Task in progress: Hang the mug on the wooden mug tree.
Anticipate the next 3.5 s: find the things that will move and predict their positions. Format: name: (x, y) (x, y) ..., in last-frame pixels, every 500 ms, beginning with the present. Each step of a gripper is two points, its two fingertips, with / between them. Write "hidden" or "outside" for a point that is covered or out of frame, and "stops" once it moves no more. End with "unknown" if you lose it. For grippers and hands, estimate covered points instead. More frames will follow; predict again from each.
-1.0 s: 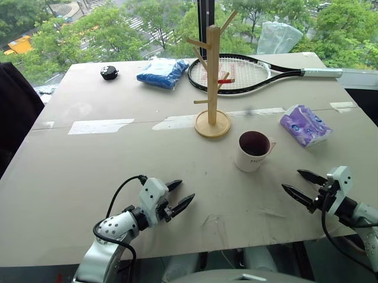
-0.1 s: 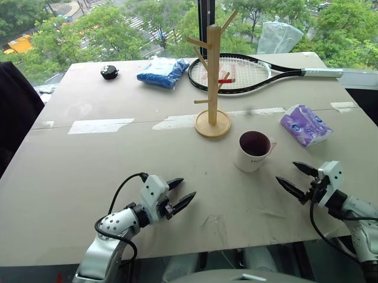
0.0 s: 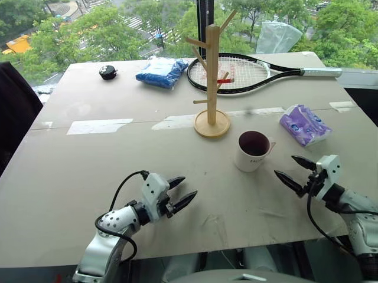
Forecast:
pale pink mug with dark interior: (253, 151) (253, 145) (253, 140) (244, 122) (236, 94) (232, 98) (228, 100) (225, 100)
left gripper: (185, 177)/(198, 190) (190, 169)/(203, 183) (195, 160)/(207, 176) (192, 139)/(206, 155) (184, 116)/(201, 131) (181, 116)/(199, 128) (182, 139)/(198, 150) (182, 169)/(197, 180)
right gripper: (291, 156)/(274, 170) (282, 143)/(270, 154) (273, 131)/(267, 138) (256, 103)/(255, 108) (244, 70)/(241, 75) (244, 67)/(240, 78) (264, 92)/(257, 110) (285, 141)/(275, 154)

